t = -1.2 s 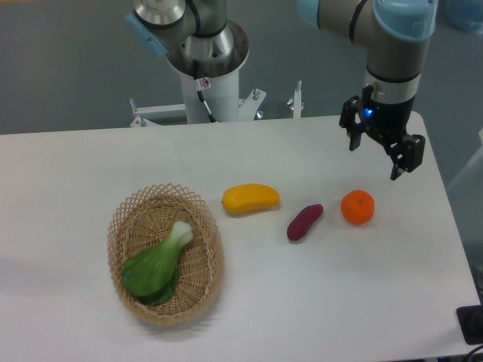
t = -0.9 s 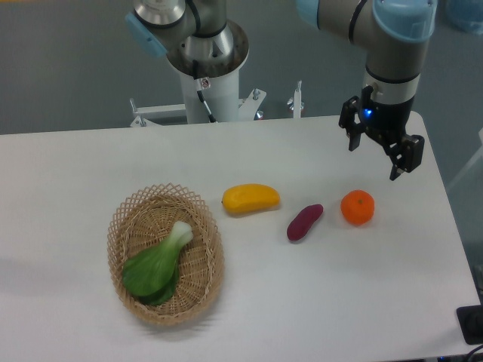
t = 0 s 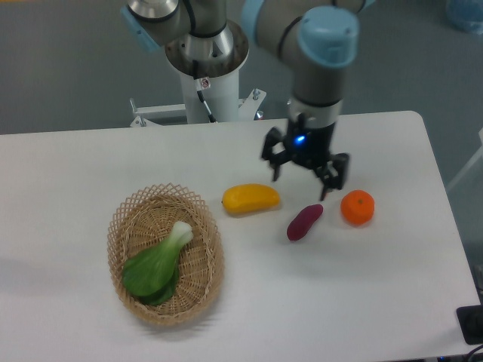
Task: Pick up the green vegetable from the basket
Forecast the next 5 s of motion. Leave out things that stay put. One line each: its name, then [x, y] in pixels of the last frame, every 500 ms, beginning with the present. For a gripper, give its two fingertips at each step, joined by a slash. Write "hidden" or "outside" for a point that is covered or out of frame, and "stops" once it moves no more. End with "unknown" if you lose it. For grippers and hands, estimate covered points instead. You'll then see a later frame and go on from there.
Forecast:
green bok choy: [155, 267] [155, 267] [155, 267] [155, 267] [155, 268] [156, 271] [168, 271] [218, 257] [281, 232] [318, 209] [337, 192]
gripper: [321, 197]/[277, 180] [242, 223]/[202, 206] [202, 239]/[169, 218] [196, 244]/[165, 222] [193, 246]/[164, 226] [183, 244]/[175, 238] [194, 245]/[187, 240] [243, 229]/[234, 225] [310, 200]/[301, 195] [359, 170]/[350, 165] [364, 166]/[355, 160]

